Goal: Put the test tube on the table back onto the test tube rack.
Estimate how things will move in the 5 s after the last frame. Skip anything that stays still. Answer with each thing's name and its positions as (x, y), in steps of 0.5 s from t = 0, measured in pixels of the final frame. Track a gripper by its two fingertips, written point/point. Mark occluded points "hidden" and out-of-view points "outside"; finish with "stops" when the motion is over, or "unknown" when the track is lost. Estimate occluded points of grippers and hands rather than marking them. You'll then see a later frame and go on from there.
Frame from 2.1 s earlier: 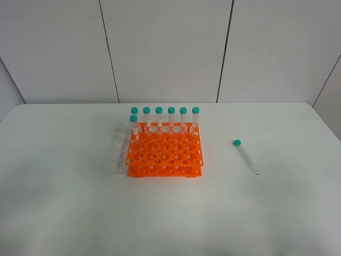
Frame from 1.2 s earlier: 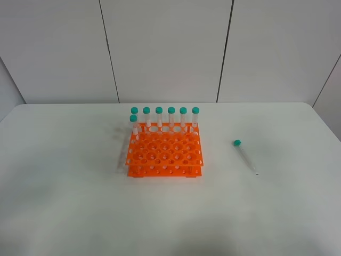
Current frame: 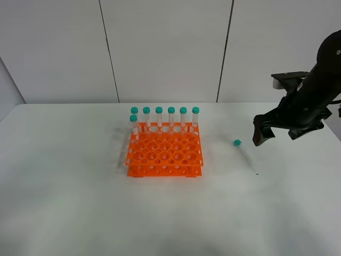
clear test tube with green cap: (246, 156) (246, 156) (246, 156) (246, 156) (246, 156) (247, 155) (254, 133) (250, 109) (224, 114) (201, 116) (193, 113)
right gripper: (256, 145)/(293, 139) (243, 153)/(276, 148) (238, 159)/(269, 153) (235, 161)/(265, 156) (235, 164)/(264, 158) (234, 159)/(255, 159) (242, 133)/(253, 140) (245, 113)/(251, 120) (224, 121)/(229, 128) (202, 124)/(207, 132) (194, 121)/(200, 129)

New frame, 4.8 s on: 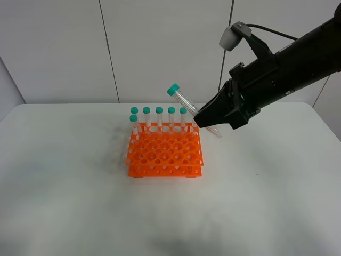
left gripper: outside outside (87, 66)/(67, 81) (151, 67)/(133, 88) (182, 76)/(164, 97) (187, 81)/(171, 100) (186, 75)/(171, 94) (189, 78)/(174, 97) (191, 83)/(176, 100) (190, 82)/(175, 99) (189, 81)/(174, 98)

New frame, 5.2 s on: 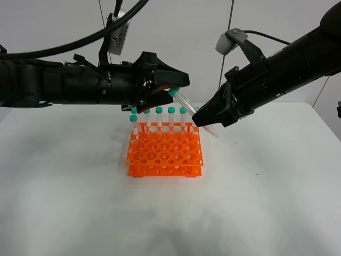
left gripper: (189, 80)/(173, 98) (189, 80)/(174, 97) (187, 83)/(178, 93) stops
right gripper: (193, 119)/(198, 126) (193, 119)/(198, 126) (193, 119)/(198, 126) (188, 109)/(194, 117) (184, 99)/(190, 108) (221, 98)/(233, 104) (277, 108)/(317, 103) (294, 127)/(340, 117) (319, 193)/(340, 195) outside outside

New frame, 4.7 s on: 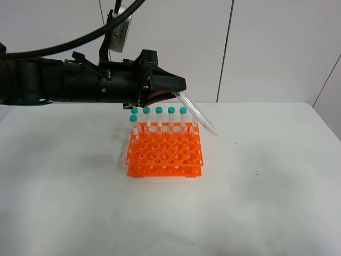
clear test tube with green cap: (194, 111) (194, 111) (190, 106) (176, 82) (135, 74) (113, 75) (135, 97) (151, 112) (150, 114) (149, 119) (147, 120)
left gripper: (185, 84)/(180, 91) (185, 84)/(180, 91) (182, 78)/(176, 85) (168, 54)/(162, 61) (132, 47)/(126, 51) (110, 64)/(110, 55) (139, 87)/(137, 76) (163, 100)/(156, 90) (164, 102)/(154, 92) (163, 108)/(154, 98) (160, 109)/(153, 101)

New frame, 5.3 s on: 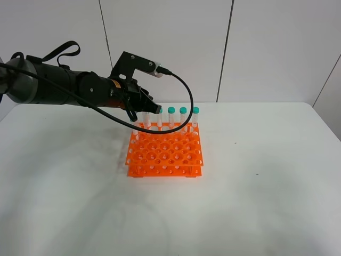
clear test tube with green cap: (146, 121) (146, 122) (146, 122) (146, 122) (146, 123) (146, 125) (147, 126) (147, 128) (147, 131) stops
left gripper: (159, 110)/(152, 102) (159, 110)/(152, 102) (159, 111)/(152, 103) (159, 110)/(152, 103) (158, 112)/(151, 105) (159, 114)/(152, 107) (159, 116)/(153, 108) (160, 118)/(153, 110) (161, 123)/(153, 114) (161, 125)/(153, 116) (160, 127)/(153, 118)

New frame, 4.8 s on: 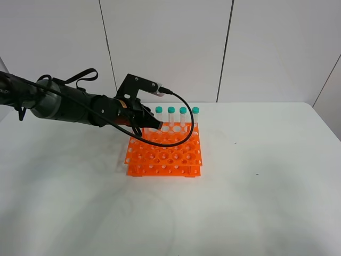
left gripper: (160, 126)/(153, 117) (160, 127)/(153, 119) (160, 128)/(153, 119) (161, 128)/(153, 117) (159, 116)/(152, 106) (145, 104)/(139, 89) (114, 104)/(112, 88) (54, 123)/(55, 97) (16, 149)/(14, 116) outside outside

